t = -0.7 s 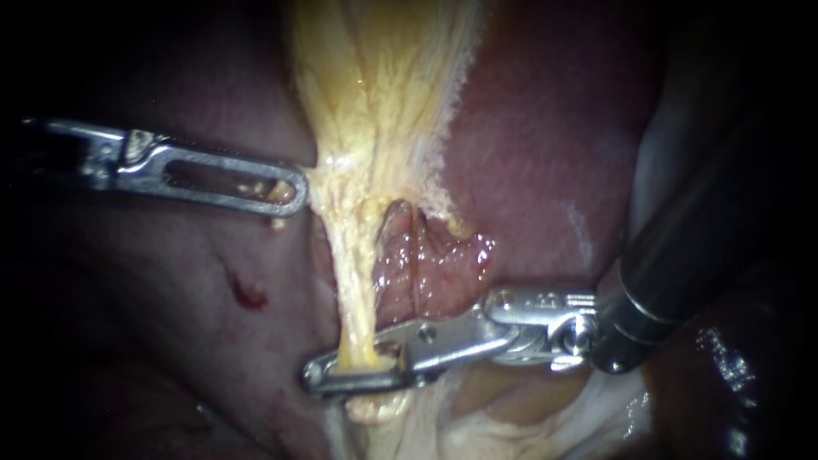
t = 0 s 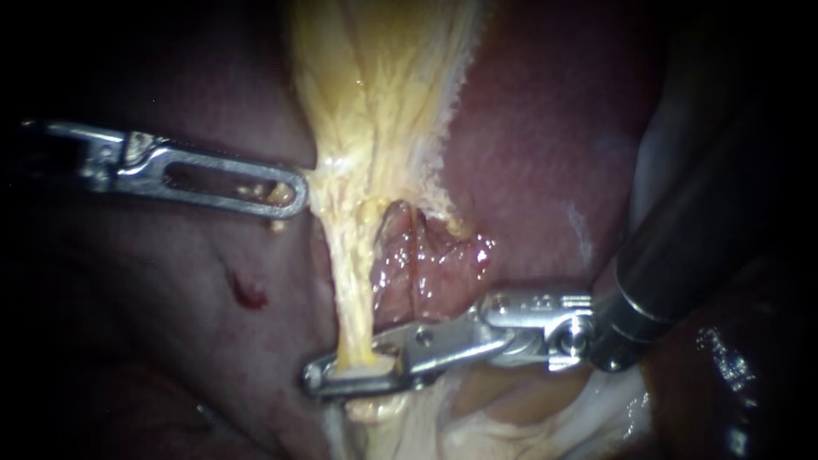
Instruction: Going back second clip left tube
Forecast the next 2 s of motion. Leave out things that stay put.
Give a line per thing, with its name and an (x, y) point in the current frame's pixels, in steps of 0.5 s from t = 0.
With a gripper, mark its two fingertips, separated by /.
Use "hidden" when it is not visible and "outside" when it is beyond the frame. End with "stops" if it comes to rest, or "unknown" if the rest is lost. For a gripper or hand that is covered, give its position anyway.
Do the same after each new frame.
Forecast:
white surgical clip: (358, 368) (351, 333) (354, 327) (359, 322) (369, 323)
yellow gallbladder with duct: (377, 139) (378, 126) (378, 126) (379, 125) (387, 123)
left gripper: (308, 195)/(304, 190) (307, 189)/(303, 184) (305, 190)/(301, 185) (313, 195)/(309, 190) (358, 218)/(353, 213)
right gripper: (309, 368)/(309, 388) (308, 318)/(318, 392) (390, 276)/(399, 353) (459, 240)/(467, 321) (477, 232)/(484, 314)

